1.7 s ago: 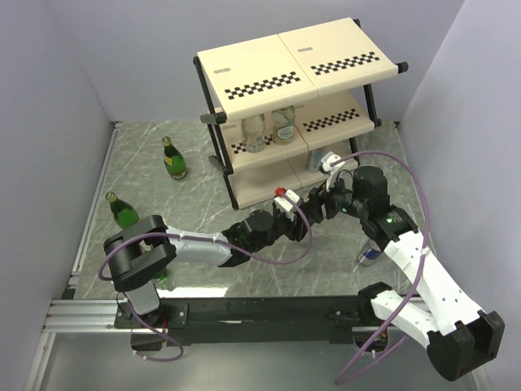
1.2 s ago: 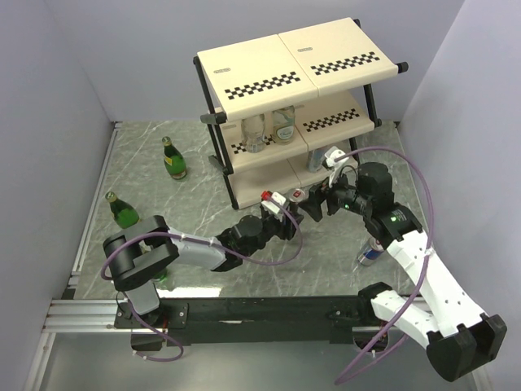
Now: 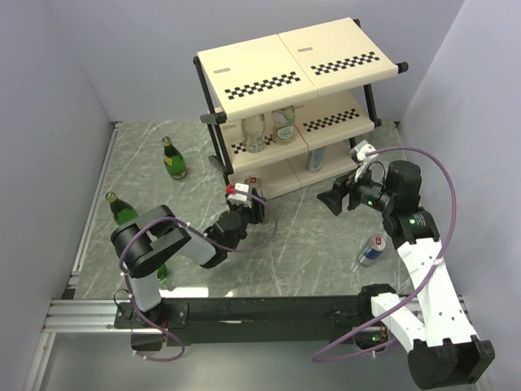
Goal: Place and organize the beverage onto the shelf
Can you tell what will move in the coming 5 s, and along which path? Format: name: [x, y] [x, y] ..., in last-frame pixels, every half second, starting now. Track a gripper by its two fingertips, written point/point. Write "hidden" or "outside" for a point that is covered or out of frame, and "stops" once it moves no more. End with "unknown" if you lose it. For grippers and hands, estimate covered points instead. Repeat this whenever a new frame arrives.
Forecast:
blue and silver energy drink can: [254, 194] [254, 195] [256, 193] [255, 181] [254, 179] stops
robot's left gripper: [250, 194]/[265, 198] [251, 198]/[265, 201] [252, 193]/[267, 197] [251, 179]/[266, 182] [246, 178]/[261, 180] [247, 177]/[262, 179] [247, 177]/[262, 179] [245, 174]/[260, 175] [247, 175]/[262, 177] [247, 175]/[262, 177] [241, 177]/[262, 179]
robot's right gripper: [318, 194]/[337, 179] [318, 198]/[335, 182] [316, 204]/[331, 188] [317, 204]/[332, 187] stops

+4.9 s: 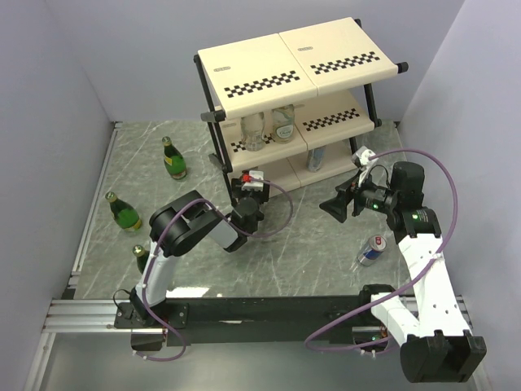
blue and silver energy drink can: [371, 250] [371, 250] [371, 250] [371, 250] [371, 250] [371, 250] [371, 250] [370, 251] [356, 247] [329, 236] [325, 232]
robot's left gripper: [243, 177]/[262, 178] [237, 181]/[263, 183] [238, 185]/[264, 187] [241, 192]/[268, 193] [248, 202]/[275, 205] [235, 224]/[257, 234] [236, 235]/[256, 247] [244, 238]/[262, 255] [268, 234]/[282, 255] [307, 219]/[320, 244] [316, 224]/[328, 249]
robot's right gripper: [320, 204]/[335, 188] [321, 204]/[336, 188] [321, 204]/[335, 188] [321, 205]/[336, 188] [324, 210]/[339, 192] [347, 224]/[365, 207] [360, 241]/[380, 227] [366, 250]/[384, 238] [360, 249]/[372, 238] [329, 236]/[337, 222] [322, 232]/[330, 219]

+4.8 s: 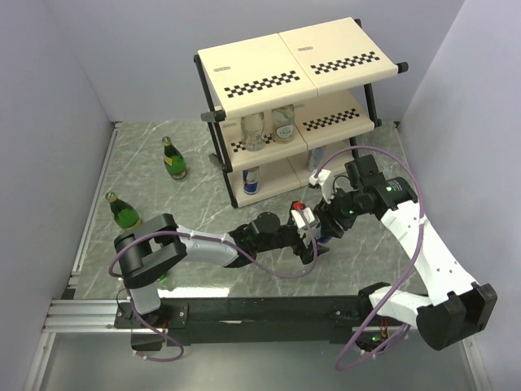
blue and silver energy drink can: [325, 232] [324, 231] [322, 231] [320, 231] [313, 236] [305, 229] [302, 202] [294, 178] [287, 174] [285, 172] [283, 170]
robot's left gripper: [316, 223]/[328, 249] [314, 221]/[327, 246] [319, 220]/[332, 244] [319, 222]/[327, 237] [315, 223]/[324, 239] [300, 228]/[310, 241] [298, 195]/[314, 201] [288, 174]/[304, 176] [279, 170]/[295, 172] [276, 163]/[291, 164] [273, 163]/[289, 164]
robot's right gripper: [322, 233]/[330, 219] [322, 232]/[330, 219] [315, 231]/[324, 219] [317, 230]/[326, 218] [314, 228]/[328, 211] [325, 207]/[344, 191] [344, 194]/[367, 187] [349, 188]/[373, 182] stops

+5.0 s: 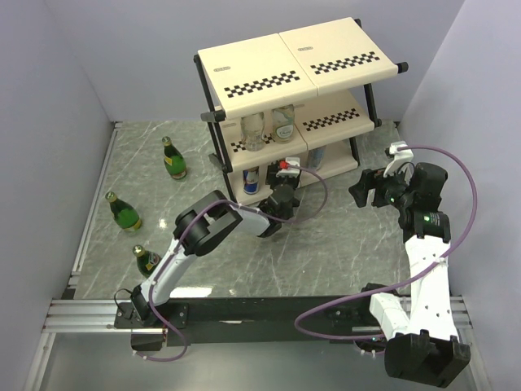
robot's left gripper: [273, 163]/[289, 164] [271, 160]/[286, 160] [271, 161]/[286, 160] [271, 161]/[286, 160] [266, 160]/[287, 159] [266, 165]/[290, 164] [269, 169]/[294, 170] [277, 183]/[305, 186] [263, 213]/[288, 223] [221, 218]/[248, 220] [174, 199]/[197, 189]
robot's right gripper: [351, 188]/[374, 182] [351, 188]/[374, 182] [351, 189]/[375, 183] [352, 188]/[375, 183] [352, 189]/[375, 183] [352, 189]/[376, 183] [352, 189]/[376, 183] [349, 196]/[371, 187] [339, 219]/[356, 200] [338, 221]/[349, 205] [338, 217]/[351, 202]

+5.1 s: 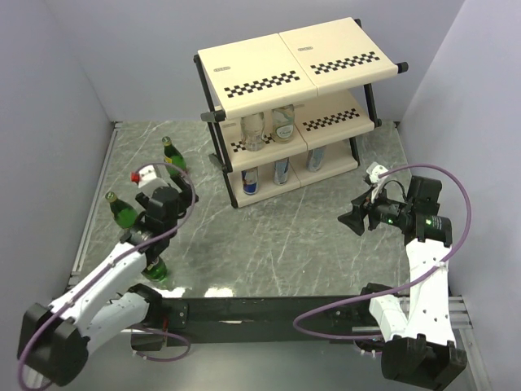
green glass bottle: [174, 160] [174, 160] [174, 160] [174, 160] [174, 160] [175, 177] [198, 202] [222, 229] [247, 242] [266, 234] [271, 225]
robot's left gripper: [167, 198]/[189, 186] [163, 179]/[187, 168] [156, 155]/[177, 146] [157, 145]/[173, 140] [164, 144]/[172, 142] [160, 158]/[169, 156] [186, 186]/[195, 185] [211, 214]/[218, 215] [242, 226]/[249, 229] [264, 216]/[271, 220] [268, 205]/[275, 210]
robot's right gripper: [338, 217]/[351, 202] [338, 217]/[351, 202] [338, 218]/[351, 202] [338, 218]/[351, 203] [338, 219]/[350, 204] [337, 220]/[350, 204] [327, 233]/[335, 212] [305, 260]/[304, 230] [274, 248]/[279, 219] [260, 246]/[268, 219] [259, 239]/[269, 215]

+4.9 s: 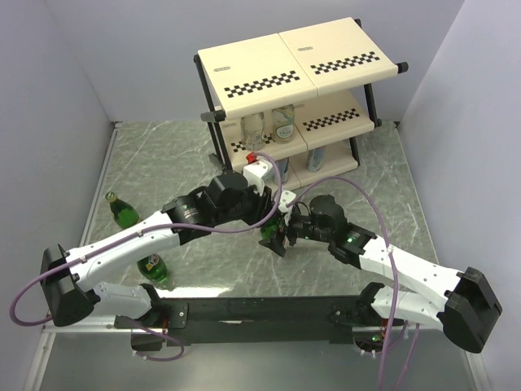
green glass bottle: [270, 226] [271, 222] [277, 218] [280, 216] [283, 215] [286, 214] [292, 218] [312, 202] [336, 163] [349, 100] [349, 48]
robot's left gripper: [268, 207]/[275, 212] [268, 203]/[276, 208] [274, 198]/[282, 204] [276, 196]/[284, 201] [279, 193]/[286, 199] [280, 193]/[288, 198] [276, 170]/[298, 185] [246, 148]/[273, 166] [227, 185]/[254, 202] [215, 205]/[241, 221] [210, 207]/[237, 223]
robot's right gripper: [259, 241]/[269, 215] [259, 234]/[269, 213] [262, 231]/[274, 208] [265, 229]/[278, 204] [266, 225]/[277, 204] [268, 225]/[278, 205] [272, 237]/[280, 217] [286, 223]/[296, 206] [315, 176]/[332, 160] [327, 103]/[349, 93] [326, 51]/[350, 45]

